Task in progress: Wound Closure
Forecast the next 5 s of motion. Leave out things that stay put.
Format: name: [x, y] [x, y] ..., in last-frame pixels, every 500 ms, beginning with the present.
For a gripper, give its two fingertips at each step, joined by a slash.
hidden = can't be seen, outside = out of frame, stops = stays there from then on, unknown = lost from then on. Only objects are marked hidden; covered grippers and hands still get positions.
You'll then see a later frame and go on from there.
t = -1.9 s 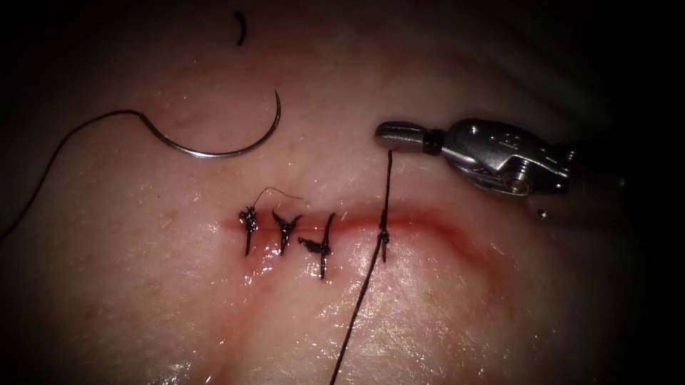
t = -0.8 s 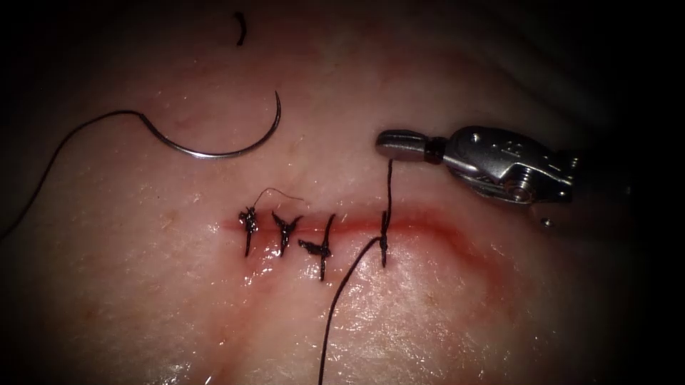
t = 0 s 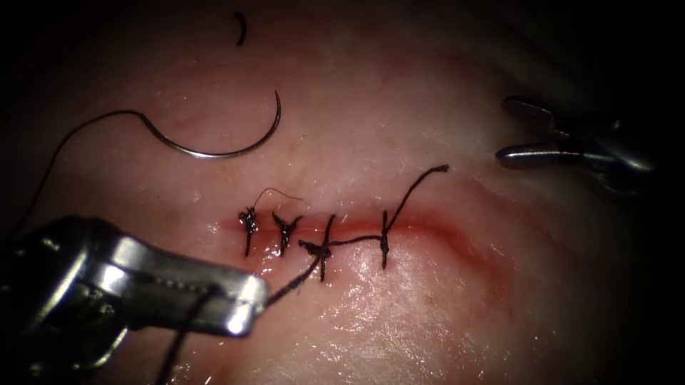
black suture thread: [319, 259] [300, 218] [294, 212] [306, 221] [357, 228] [389, 212] [381, 215] [364, 225] [360, 233] [357, 237] [354, 241]
left gripper: [264, 289]/[259, 314] [274, 115]/[270, 141] [285, 85]/[283, 108] [326, 70]/[324, 91] [389, 80]/[386, 100] [429, 76]/[427, 92] [409, 91]/[406, 105] [374, 112]/[369, 124] [363, 123]/[359, 135] [344, 162]/[340, 175] [326, 202]/[322, 214]
right gripper: [504, 103]/[497, 156] [497, 128]/[490, 185] [475, 136]/[466, 191] [448, 136]/[440, 176] [385, 138]/[382, 153] [268, 160]/[265, 169] [245, 188]/[242, 200] [249, 218]/[247, 231] [232, 235]/[230, 250] [285, 202]/[282, 218] [337, 169]/[333, 186]

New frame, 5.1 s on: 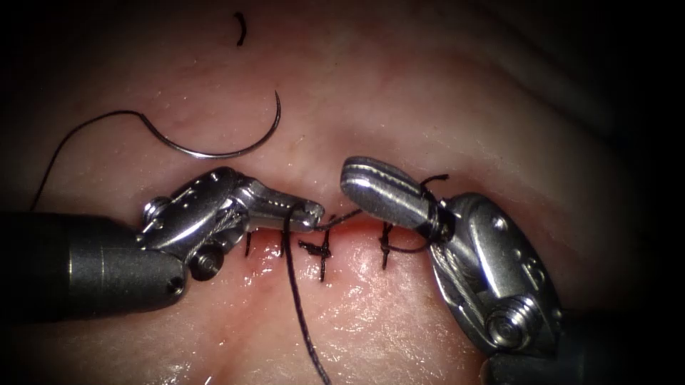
black suture thread: [353, 242] [367, 259] [381, 276] [390, 274] [391, 269] [386, 268] [383, 263] [372, 235] [392, 207] [407, 192] [411, 178]
left gripper: [322, 210]/[318, 222] [342, 246]/[338, 259] [363, 282]/[358, 295] [376, 283]/[369, 297] [376, 286]/[368, 299] [375, 286]/[367, 299] [368, 275]/[363, 288] [321, 144]/[318, 156] [330, 68]/[327, 78] [361, 33]/[360, 43] [391, 0]/[390, 5]
right gripper: [348, 163]/[344, 180] [384, 176]/[375, 190] [421, 189]/[407, 201] [408, 204]/[405, 209] [397, 196]/[395, 192] [375, 197]/[374, 193] [390, 190]/[390, 185] [390, 199]/[391, 192] [380, 242]/[381, 235] [375, 272]/[376, 264] [366, 290]/[369, 281]

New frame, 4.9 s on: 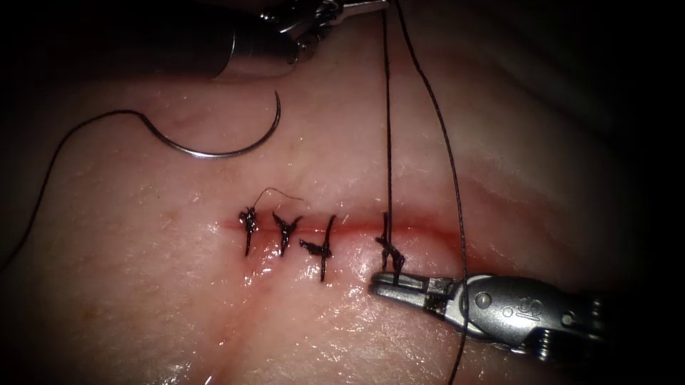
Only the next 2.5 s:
black suture thread: [413, 178] [405, 182] [402, 184] [405, 185] stops
right gripper: [370, 288]/[374, 278] [348, 302]/[351, 291] [342, 312]/[346, 302] [348, 317]/[350, 306] [350, 324]/[352, 313] [348, 329]/[351, 319]

